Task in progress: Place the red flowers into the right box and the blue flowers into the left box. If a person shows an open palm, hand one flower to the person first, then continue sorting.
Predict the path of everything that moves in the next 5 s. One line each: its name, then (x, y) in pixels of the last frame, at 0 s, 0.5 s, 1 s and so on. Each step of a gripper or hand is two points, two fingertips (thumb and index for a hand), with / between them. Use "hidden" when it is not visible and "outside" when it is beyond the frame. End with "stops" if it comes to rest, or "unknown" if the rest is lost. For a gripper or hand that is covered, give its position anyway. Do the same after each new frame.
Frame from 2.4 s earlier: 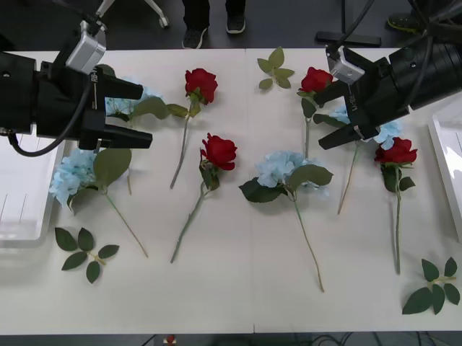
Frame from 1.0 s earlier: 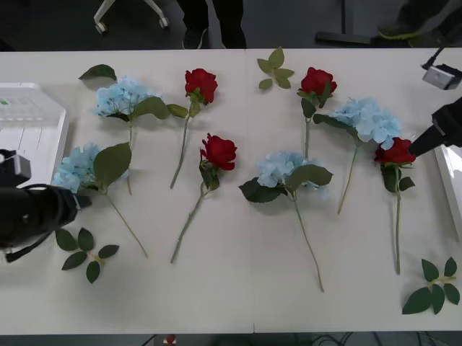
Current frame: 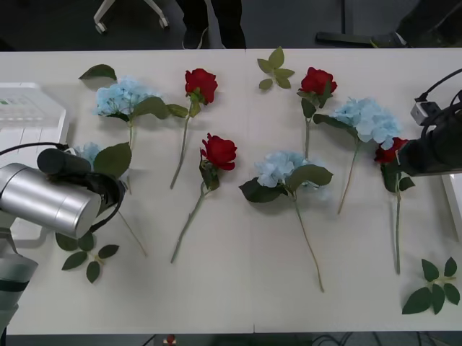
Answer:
blue hydrangea: (94, 184) (90, 186) (88, 189) (80, 163) (36, 103) hidden hidden (1, 150) (6, 157) stops
red rose: (396, 182) (396, 182) (396, 182) (398, 183) (399, 163) (429, 114) (459, 79) hidden hidden hidden hidden
blue hydrangea: (359, 134) (359, 134) (359, 134) (359, 134) (360, 126) (363, 121) stops
left gripper: (94, 195)/(124, 189) (94, 197)/(113, 193) (94, 200)/(103, 198) (81, 175)/(87, 174) (29, 126)/(34, 125) outside outside outside outside (35, 113)/(38, 121) (67, 117)/(77, 122)
right gripper: (387, 169)/(410, 167) (386, 179)/(410, 177) (383, 185)/(408, 184) (392, 185)/(405, 184) (400, 164)/(406, 163) outside outside outside outside outside outside
human hand: outside outside outside outside outside outside outside outside outside (158, 1)/(166, 9) (160, 6)/(178, 29)

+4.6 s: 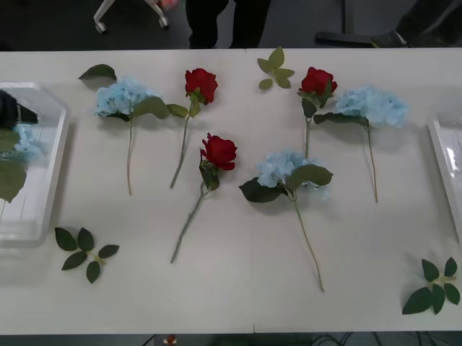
blue hydrangea: (366, 121) (366, 121) (366, 121) (366, 121) (366, 121) (366, 121) (366, 121) (366, 121) (366, 121) (367, 121) (370, 86)
left gripper: (35, 113)/(38, 121) (75, 118)/(87, 122) (116, 123)/(137, 122) (124, 124)/(147, 123) stops
right gripper: outside outside outside outside (388, 149)/(410, 146) (377, 149)/(401, 147) (364, 149)/(389, 147) (351, 149)/(377, 147) (356, 149)/(378, 148) (365, 149)/(375, 148) (369, 117)/(375, 117)
human hand: (158, 1)/(166, 9) (160, 7)/(181, 34) (162, 13)/(197, 58) (162, 15)/(200, 63) (161, 16)/(200, 64) (161, 15)/(201, 63) (162, 14)/(202, 61) (162, 12)/(203, 60) stops

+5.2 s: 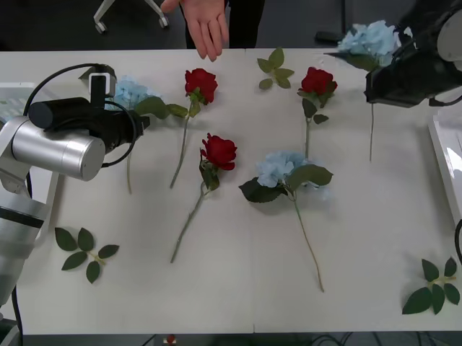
blue hydrangea: (371, 63) (356, 14) (299, 4) hidden hidden hidden hidden hidden hidden hidden hidden
left gripper: (125, 124)/(149, 123) (125, 124)/(149, 123) (125, 124)/(149, 123) (125, 124)/(149, 123) (125, 124)/(149, 123) (125, 124)/(149, 123) (125, 124)/(149, 123) (125, 124)/(149, 123) (122, 124)/(145, 123) (116, 126)/(140, 125) (118, 131)/(141, 129)
right gripper: (370, 97)/(375, 97) (351, 30)/(357, 31) outside (231, 2)/(235, 5) (223, 4)/(226, 8) (218, 5)/(220, 10) (211, 1)/(216, 9) (222, 9)/(223, 24) (243, 24)/(236, 43) (270, 53)/(272, 60) (286, 82)/(306, 75)
human hand: (162, 10)/(203, 58) (165, 12)/(205, 60) (186, 15)/(215, 60) (226, 15)/(236, 58) (235, 18)/(238, 58) (228, 19)/(232, 60) (216, 24)/(223, 65) outside outside outside outside

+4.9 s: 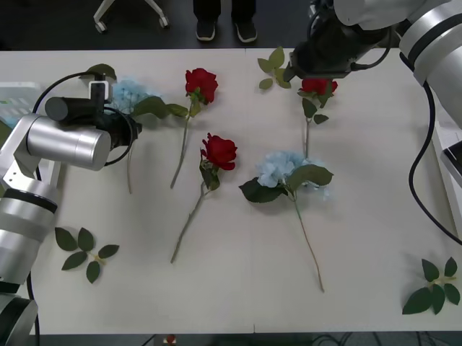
blue hydrangea: (131, 114) (131, 114) (131, 114) (126, 114) (114, 85) (36, 58) hidden hidden hidden hidden hidden
left gripper: (118, 130)/(141, 128) (119, 134)/(141, 133) (120, 139)/(142, 138) (124, 140)/(131, 140) (105, 112)/(110, 112) (25, 87)/(31, 87) outside outside outside outside (77, 106)/(88, 112)
right gripper: (284, 78)/(305, 71) (293, 97)/(314, 92) (301, 115)/(323, 113) (300, 125)/(322, 122) (302, 132)/(322, 129) (305, 134)/(321, 131) (305, 133)/(314, 132) (306, 134)/(314, 134) (304, 138)/(317, 138) (296, 137)/(327, 140) (289, 131)/(319, 133)
human hand: outside outside outside outside outside outside outside (225, 6)/(236, 26) (188, 5)/(199, 26) outside outside

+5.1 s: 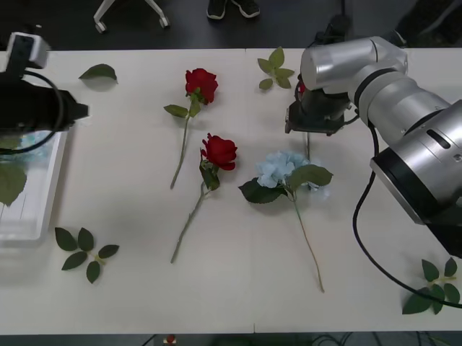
red rose: (315, 105) (315, 105) (314, 105) (313, 105) (320, 95) (330, 79) hidden hidden (445, 10) (382, 9) (318, 7)
red rose: (192, 110) (192, 110) (192, 110) (192, 110) (192, 110) (191, 110) (189, 110) (180, 124) (168, 143) (166, 147) (164, 151)
left gripper: (77, 106)/(88, 112) (173, 132)/(194, 141) (205, 133)/(226, 141) (196, 112)/(218, 118) (185, 117)/(206, 123) (178, 127)/(196, 133) (177, 131)/(186, 135) (165, 147)/(175, 153) (150, 165)/(167, 173) (157, 152)/(176, 160) (164, 139)/(186, 147)
right gripper: (287, 130)/(318, 131) (285, 137)/(313, 138) (293, 138)/(311, 138) (300, 137)/(307, 137) (313, 125)/(319, 124) (331, 106)/(337, 105) outside outside outside outside outside
human hand: outside outside outside outside outside outside (189, 0)/(212, 48) (190, 0)/(213, 45) (191, 0)/(213, 42) (186, 0)/(205, 41) (180, 0)/(197, 40)

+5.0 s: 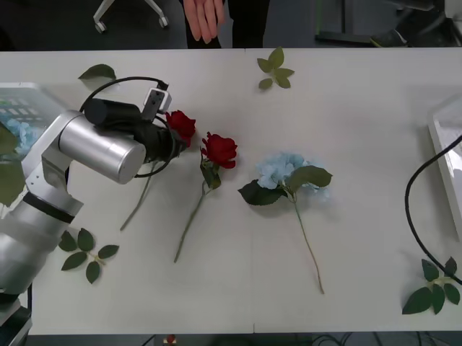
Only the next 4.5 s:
red rose: (318, 7) (262, 3) (240, 4) hidden hidden hidden hidden hidden hidden hidden
left gripper: (164, 139)/(186, 147) (162, 142)/(185, 151) (162, 142)/(185, 151) (163, 142)/(186, 151) (163, 142)/(186, 151) (164, 142)/(187, 151) (163, 143)/(186, 153) (163, 146)/(186, 156) (166, 151)/(179, 158) (164, 147)/(170, 150)
right gripper: outside outside outside outside outside (243, 0)/(245, 3) (286, 12)/(282, 35) (340, 38)/(332, 72) (359, 49)/(353, 83) (364, 49)/(359, 83)
human hand: (180, 0)/(197, 40) (196, 2)/(206, 30) (243, 9)/(238, 15) outside outside outside outside outside outside outside

